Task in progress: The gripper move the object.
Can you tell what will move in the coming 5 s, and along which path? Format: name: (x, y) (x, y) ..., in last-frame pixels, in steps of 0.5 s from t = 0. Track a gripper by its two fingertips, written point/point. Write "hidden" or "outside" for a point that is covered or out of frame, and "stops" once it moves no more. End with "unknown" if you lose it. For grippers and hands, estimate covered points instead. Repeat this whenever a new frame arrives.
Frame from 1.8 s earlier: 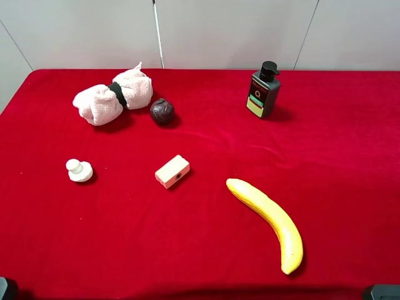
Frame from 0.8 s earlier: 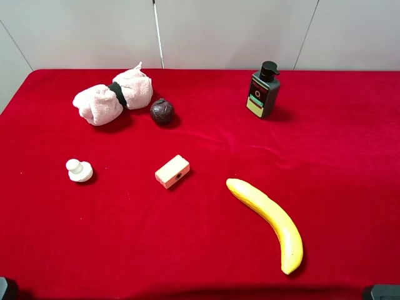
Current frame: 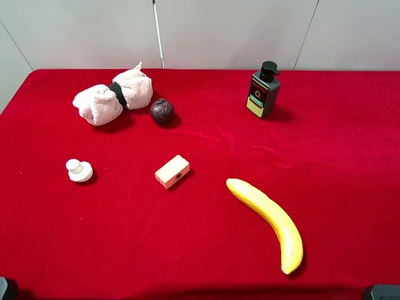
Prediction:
black robot gripper: outside outside outside outside outside (34, 79)/(36, 75) (66, 80)/(67, 76) (92, 97)/(89, 88) (108, 115)/(98, 97) (112, 123)/(97, 101) (113, 126)/(97, 103)

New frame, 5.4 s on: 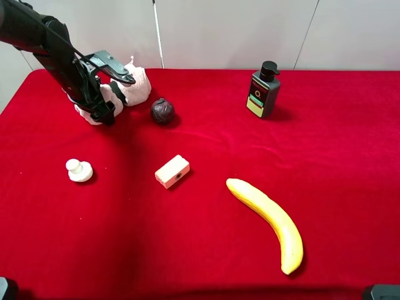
rolled pink towel with black band: (114, 94) (115, 94) (112, 90) (107, 83) (119, 56) (168, 30) (229, 39) (278, 66) (318, 92) (313, 116) (308, 133)
black robot gripper: (111, 124)/(98, 104) (108, 119)/(100, 106) (103, 113)/(97, 103) (97, 106)/(91, 97) (106, 81)/(101, 73) (150, 57)/(147, 49) (205, 66)/(203, 57) (250, 93)/(247, 82) (286, 119)/(284, 106) (282, 139)/(281, 125) (279, 154)/(278, 140)

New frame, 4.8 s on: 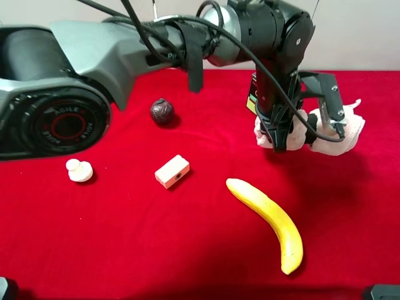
rolled pink towel with black band: (310, 130) (305, 138) (302, 143) (303, 144) (303, 146) (304, 149) stops
black robot gripper: (280, 151)/(279, 137) (276, 159)/(276, 144) (274, 163)/(274, 148) (273, 163)/(274, 148) (273, 163)/(274, 148) (277, 163)/(277, 141) (277, 158)/(277, 137) (274, 149)/(275, 134) (275, 126)/(276, 117) (246, 119)/(248, 114) (141, 146)/(143, 141)

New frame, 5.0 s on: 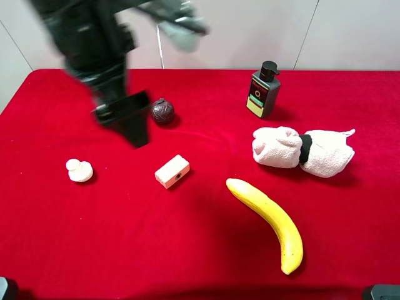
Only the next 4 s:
black robot gripper: (141, 146)/(143, 141) (44, 215)/(48, 209) (23, 245)/(26, 240) (7, 245)/(10, 240) outside outside outside outside outside

